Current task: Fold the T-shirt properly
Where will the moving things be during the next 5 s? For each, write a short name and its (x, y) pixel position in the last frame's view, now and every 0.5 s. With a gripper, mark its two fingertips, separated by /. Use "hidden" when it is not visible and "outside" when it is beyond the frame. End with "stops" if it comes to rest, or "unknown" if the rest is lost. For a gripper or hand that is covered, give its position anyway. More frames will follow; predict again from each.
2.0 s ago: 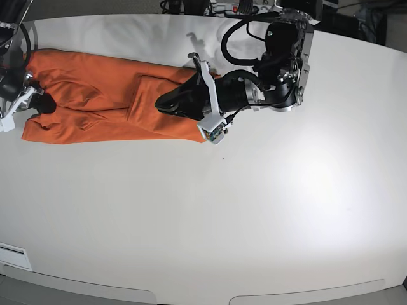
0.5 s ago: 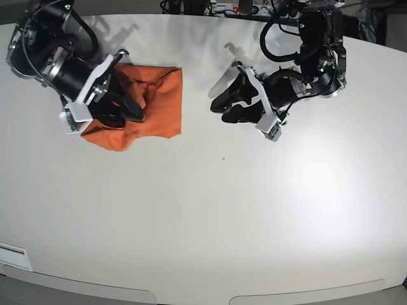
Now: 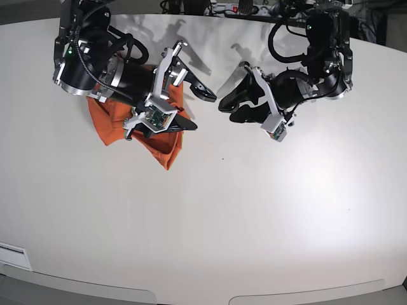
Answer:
orange T-shirt: (139, 112) (142, 111) (142, 111) (143, 111) (146, 109) (156, 102) (156, 102) (156, 102) (159, 99) stops
robot's left gripper: (232, 120)/(222, 109) (247, 120)/(236, 109) (246, 120)/(236, 109) (246, 120)/(236, 109) (246, 120)/(236, 109) (245, 123)/(235, 112) (216, 100)/(216, 99) (187, 70)/(187, 70) (202, 106)/(202, 106) (190, 138)/(190, 138) (189, 120)/(188, 120)
robot's right gripper: (216, 96)/(200, 123) (153, 98)/(131, 116) (135, 119)/(113, 133) (142, 123)/(139, 125) (197, 77)/(195, 80) (228, 56)/(216, 80) (131, 147)/(130, 148) (115, 153)/(114, 153) (126, 135)/(126, 136) (99, 109)/(98, 109) (100, 140)/(99, 140)

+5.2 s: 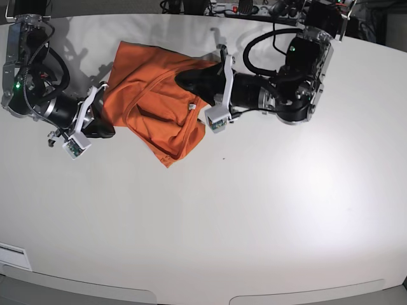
orange T-shirt: (162, 98) (155, 102) (151, 115) (156, 125) stops
robot's left gripper: (180, 81)/(180, 80) (186, 79)/(186, 79) (189, 137)/(189, 137) (187, 157)/(187, 156) (222, 161)/(222, 160) (228, 146)/(228, 145) stops
robot's right gripper: (117, 134)/(117, 135) (128, 119)/(128, 119) (116, 90)/(115, 91) (103, 114)/(102, 114) (110, 154)/(98, 161) (115, 146)/(104, 152) (110, 149)/(110, 149) (113, 149)/(108, 152) (112, 147)/(110, 148) (111, 152)/(110, 153) (115, 149)/(99, 156)

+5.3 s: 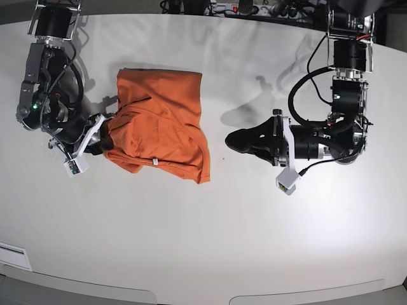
orange T-shirt: (158, 125) (158, 125) (158, 125) (158, 125) (158, 125) (156, 126) (156, 129) (153, 132) (149, 135) stops
robot's left gripper: (230, 144)/(230, 143) (233, 144)/(233, 143) (234, 144)/(234, 143) (234, 143)/(234, 143) (234, 143)/(234, 143) (234, 143)/(234, 143) (234, 143)/(234, 143) (234, 143)/(234, 142) (234, 143)/(234, 142) (250, 142)/(250, 142) (263, 110)/(263, 110)
robot's right gripper: (115, 150)/(105, 154) (109, 158)/(108, 158) (109, 168)/(108, 168) (117, 151)/(105, 157) (116, 148)/(104, 153) (111, 147)/(109, 148) (108, 173)/(107, 174) (102, 182)/(100, 182) (98, 188)/(96, 189) (105, 187)/(104, 188) (71, 97)/(70, 98)

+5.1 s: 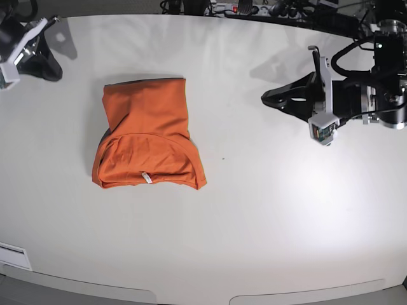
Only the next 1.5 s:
robot's left gripper: (266, 102)/(266, 102) (289, 14)/(288, 13) outside outside
robot's right gripper: (63, 80)/(62, 81) (70, 3)/(69, 3) outside outside

